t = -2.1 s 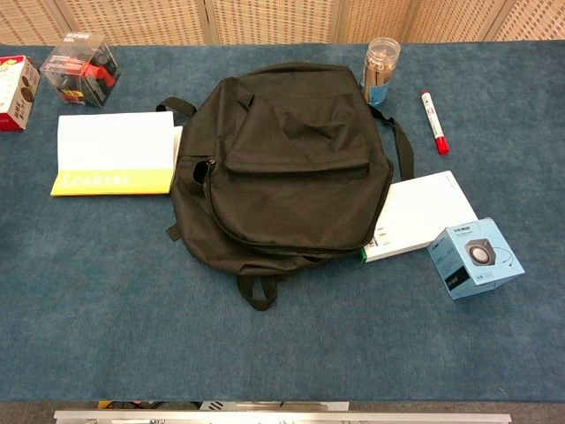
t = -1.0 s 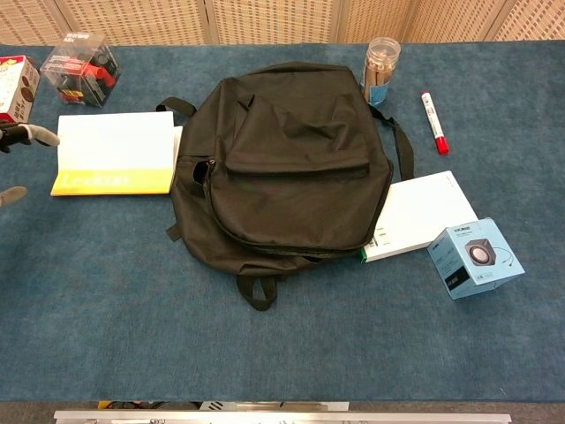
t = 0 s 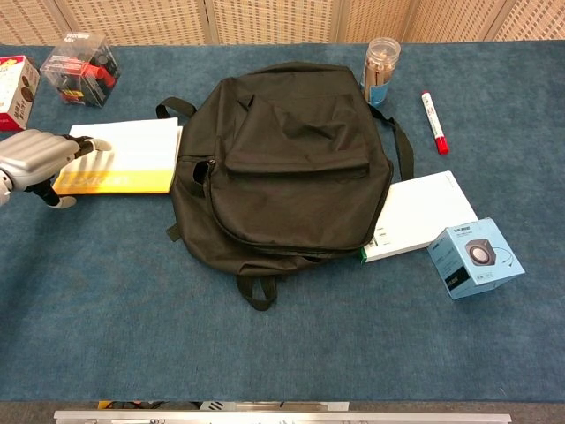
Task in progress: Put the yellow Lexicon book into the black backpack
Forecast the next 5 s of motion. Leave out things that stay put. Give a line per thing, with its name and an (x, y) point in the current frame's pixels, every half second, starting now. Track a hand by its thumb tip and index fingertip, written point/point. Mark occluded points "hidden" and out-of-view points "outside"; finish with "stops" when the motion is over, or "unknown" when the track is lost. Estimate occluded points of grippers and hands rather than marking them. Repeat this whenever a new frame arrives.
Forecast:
yellow and white Lexicon book: (118, 157) (120, 158) (121, 151) (122, 140) (122, 132) (122, 128) (122, 123) (118, 118) (97, 110) (74, 115) (55, 130)
left robot hand: (74, 201)/(109, 148) (78, 197)/(110, 147) (83, 187)/(109, 143) (88, 169)/(106, 134) (90, 144)/(98, 123) (88, 140)/(92, 127) (89, 139)/(92, 130) (85, 134)/(86, 125) (51, 127)/(49, 117) (5, 126)/(3, 115) outside
right robot hand: outside outside outside outside outside outside outside outside outside (533, 144)/(522, 104) (421, 203)/(397, 160)

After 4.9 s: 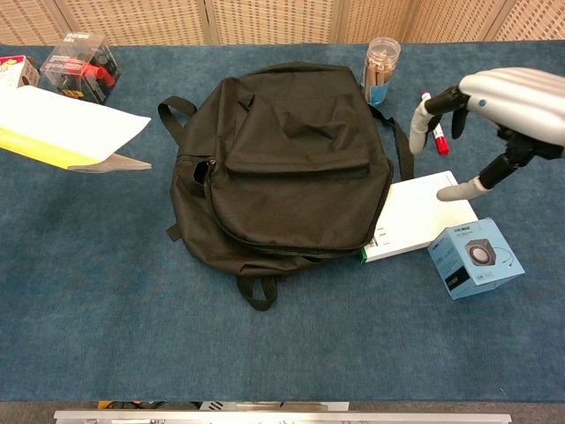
yellow and white Lexicon book: (57, 128) (46, 139) (40, 141) (38, 141) (37, 139) (40, 142) (60, 161) (122, 198) (188, 215) (221, 186) (232, 166)
black backpack: (280, 170) (280, 170) (280, 170) (280, 170) (280, 170) (278, 171) (275, 170) (267, 163) (254, 159) (242, 157) (237, 155)
left robot hand: outside outside outside outside outside outside outside (29, 186)/(32, 172) (106, 191)/(110, 178) (148, 168)/(149, 156) (170, 156)/(169, 145)
right robot hand: (439, 195)/(416, 151) (351, 235)/(320, 195) (317, 253)/(287, 214) (308, 258)/(277, 219) (304, 234)/(280, 200) (297, 161)/(282, 149) (285, 94)/(271, 84) (256, 62)/(242, 48) (235, 48)/(221, 33) (224, 40)/(211, 23) (221, 34)/(209, 17)

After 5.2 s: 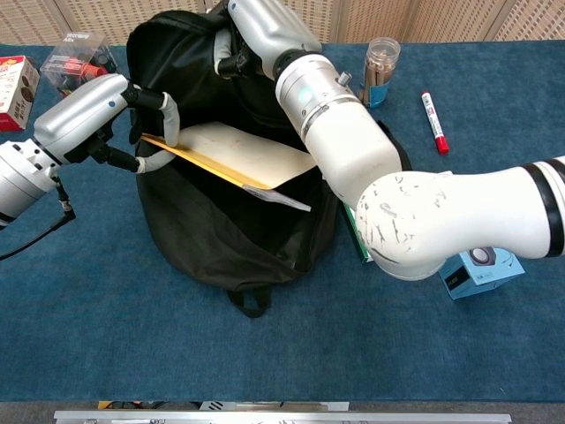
yellow and white Lexicon book: (231, 160) (196, 153) (208, 150) (222, 149) (236, 147) (231, 157) (228, 173) (227, 179) (227, 182) (226, 183) hidden
black backpack: (237, 155) (222, 148) (224, 148) (226, 147) (225, 147) (225, 147) (228, 147) (230, 148) (232, 160) (234, 174) (236, 173)
left robot hand: (173, 155)/(172, 143) (141, 145)/(141, 134) (158, 151)/(157, 142) (176, 155)/(176, 146) (191, 154)/(192, 144) (185, 158)/(195, 135) (173, 170)/(194, 102) (152, 183)/(175, 99) (104, 184)/(126, 99) (53, 167)/(67, 76) (36, 160)/(47, 70)
right robot hand: (222, 33)/(210, 16) (220, 34)/(209, 15) (222, 30)/(212, 11) (223, 28)/(214, 8) (220, 28)/(212, 9) (221, 28)/(213, 8) (226, 26)/(218, 7) (230, 29)/(222, 11) (226, 70)/(216, 44) (247, 113)/(231, 68) (305, 91)/(283, 31)

